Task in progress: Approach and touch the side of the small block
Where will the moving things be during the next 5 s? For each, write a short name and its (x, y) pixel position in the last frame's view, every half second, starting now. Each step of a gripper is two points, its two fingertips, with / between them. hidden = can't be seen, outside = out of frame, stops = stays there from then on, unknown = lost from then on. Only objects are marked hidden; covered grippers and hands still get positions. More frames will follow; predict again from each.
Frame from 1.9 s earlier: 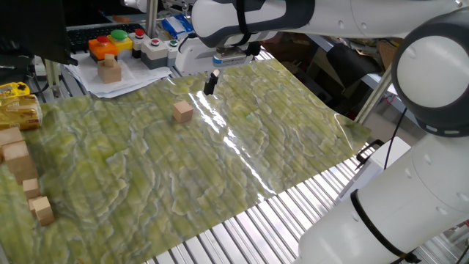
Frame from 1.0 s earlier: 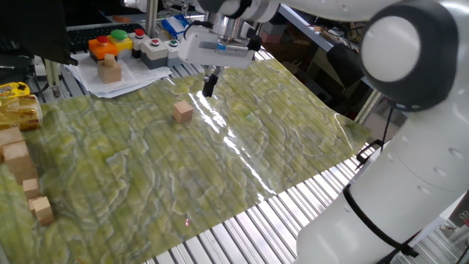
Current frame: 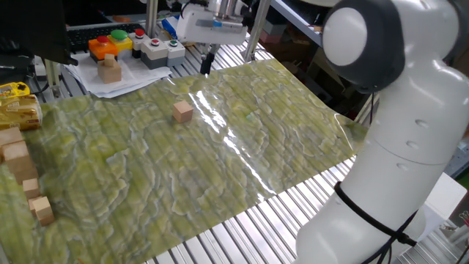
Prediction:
gripper: (205, 73)/(205, 73) (207, 69)/(207, 69) (211, 56)/(211, 56) (215, 49)/(215, 49) (214, 49)/(214, 49) (215, 49)/(215, 49) (216, 49)/(216, 49) (218, 56)/(218, 56) (213, 67)/(213, 67) (208, 79)/(208, 79) (206, 84)/(206, 84)

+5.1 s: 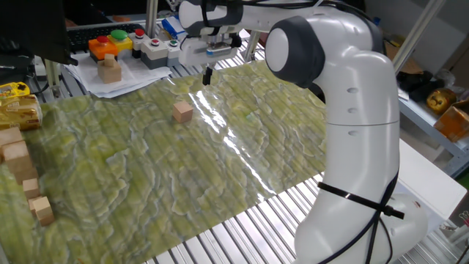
gripper: (206, 84)/(206, 84) (206, 85)/(206, 85) (207, 88)/(207, 88) (206, 94)/(206, 94) (203, 102)/(203, 102) (197, 108)/(197, 108) (196, 109)/(196, 109) (194, 110)/(194, 110) (194, 109)/(194, 109) (201, 103)/(201, 103) (208, 96)/(208, 96)

